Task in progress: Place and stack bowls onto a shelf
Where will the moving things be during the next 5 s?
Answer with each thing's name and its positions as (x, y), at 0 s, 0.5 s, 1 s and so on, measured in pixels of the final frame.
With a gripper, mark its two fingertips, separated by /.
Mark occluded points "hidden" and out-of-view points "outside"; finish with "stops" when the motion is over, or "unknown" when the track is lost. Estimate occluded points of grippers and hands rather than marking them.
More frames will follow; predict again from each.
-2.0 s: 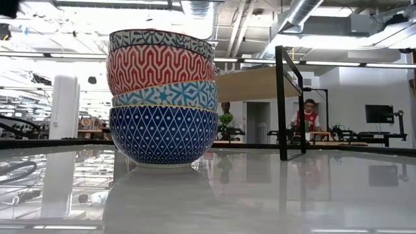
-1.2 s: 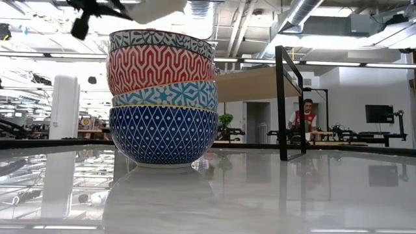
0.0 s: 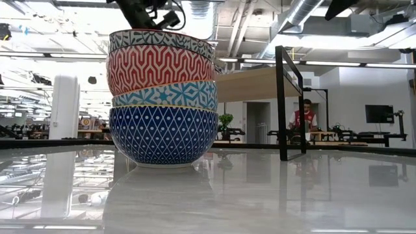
black and white floral bowl: (161, 60) (161, 60) (161, 60) (161, 60) (161, 60) (161, 60) (161, 60) (161, 60) (161, 60) (152, 54) (150, 36)
red patterned bowl: (161, 78) (161, 78) (161, 78) (161, 78) (161, 78) (161, 78) (161, 78) (161, 78) (161, 78) (155, 82) (147, 78)
robot's left gripper: (166, 63)/(166, 63) (163, 66)/(163, 66) (153, 71)/(163, 65) (162, 49)/(168, 43) (167, 62)/(167, 62) (165, 57)/(165, 57) outside (161, 27)/(163, 6) (164, 73)/(162, 62) (153, 77)/(152, 75) (154, 65)/(154, 65)

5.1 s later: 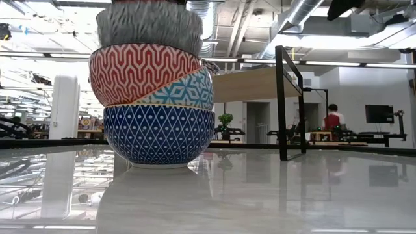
black and white floral bowl: (150, 32) (198, 3) (216, 1) (237, 14) (243, 36) (242, 46) (244, 53) (246, 57) (247, 60) (249, 63) (249, 63)
robot's left gripper: (155, 59)/(155, 59) (188, 22)/(188, 22) (204, 13)/(204, 13) (224, 25)/(224, 25) (228, 53)/(228, 53) (227, 55)/(227, 55) (228, 56)/(228, 56) (233, 75)/(233, 75) (232, 73)/(237, 69) (183, 7)/outside (125, 41)/(127, 29)
robot's right gripper: (330, 16)/(329, 21) (328, 18)/(328, 22) (327, 19)/(326, 24) (327, 19)/(326, 24) (327, 19)/(326, 24) (323, 16)/(322, 21) (315, 19)/(315, 23) stops

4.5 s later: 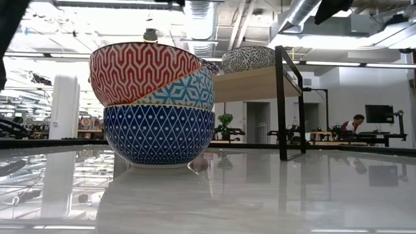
red patterned bowl: (146, 76) (146, 76) (146, 76) (144, 76) (134, 69) (158, 30) (181, 15) (206, 15) (230, 15) (242, 29) (245, 40)
teal star-patterned bowl: (162, 108) (162, 108) (162, 108) (161, 108) (153, 104) (150, 100) stops
navy diamond-patterned bowl: (159, 135) (159, 135) (159, 135) (158, 135) (148, 134) stops
robot's left gripper: (183, 7)/outside (125, 41)/(127, 29) (121, 90)/(125, 82) (121, 93)/(123, 89) (122, 92)/(122, 92) (141, 52)/(141, 52) outside (191, 9)/(191, 9) (216, 17)/(216, 17) (222, 41)/(222, 41) (226, 51)/(226, 51)

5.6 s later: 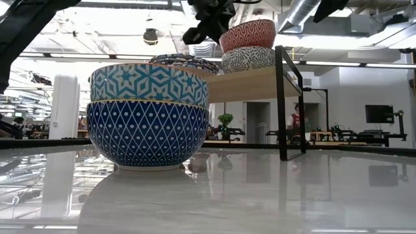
red patterned bowl: (248, 38) (249, 47) stops
robot's left gripper: (228, 48)/(228, 48) (231, 60)/(231, 60) (231, 53)/(234, 50) (221, 49)/(228, 42) (213, 11)/(219, 2) (212, 3)/outside (212, 3)/outside outside outside stops
robot's right gripper: (317, 18)/(316, 22) (317, 18)/(315, 22) (316, 18)/(315, 22) (291, 2)/(290, 7) (268, 36)/(268, 39) (269, 42)/(269, 45) (269, 43)/(269, 47) (273, 11)/(268, 16) (269, 20)/(265, 25) (268, 22)/(264, 27) (264, 21)/(261, 26)

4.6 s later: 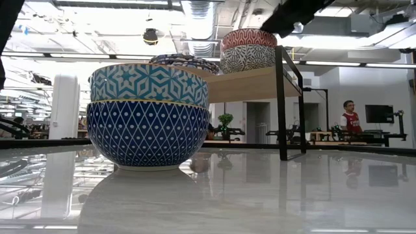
teal star-patterned bowl: (149, 99) (149, 99) (149, 99) (149, 99) (149, 99) (149, 99) (143, 99) (137, 87) (162, 27) (200, 0) (218, 5)
navy diamond-patterned bowl: (148, 134) (148, 134) (148, 134) (148, 134) (148, 134) (148, 134) (142, 134) (129, 134) (122, 133) stops
robot's left gripper: outside outside (192, 11)/(197, 3) (149, 62)/(152, 58) (131, 71)/(144, 56) (121, 98)/(134, 84) (111, 118)/(120, 110) (109, 115)/(110, 114) (147, 49)/(148, 49) outside (203, 17)/(203, 17)
robot's right gripper: (268, 25)/(263, 30) (263, 17)/(260, 22) outside outside (272, 0)/(272, 0) (272, 2)/(272, 2) (273, 4)/(273, 5) (272, 8)/(272, 8) (272, 8)/(272, 8) (273, 11)/(273, 11) (281, 30)/(281, 30)

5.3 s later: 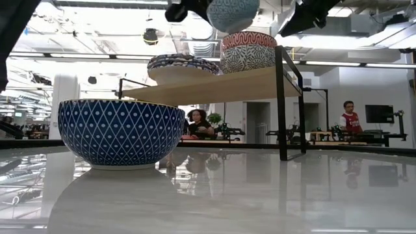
teal star-patterned bowl: (233, 11) (238, 25) (252, 18) (245, 35) (246, 44) (246, 41) stops
robot's left gripper: (215, 24)/(215, 24) (219, 38)/(219, 37) (232, 36)/(232, 36) (226, 46)/(226, 46) (228, 44)/(231, 42) (228, 36)/(233, 30) (218, 14)/(223, 7) (209, 13)/(214, 6) (182, 9)/(186, 3) (142, 47)/(147, 37) (111, 120)/(114, 119)
robot's right gripper: (283, 34)/(283, 34) (283, 35)/(283, 35) (284, 36)/(284, 36) (284, 38)/(284, 38) (284, 38)/(284, 38) (263, 14)/(264, 14) (255, 34)/(255, 34) (257, 26)/(257, 26) (267, 24)/(267, 25) (276, 13)/(276, 14) (282, 17)/(282, 17)

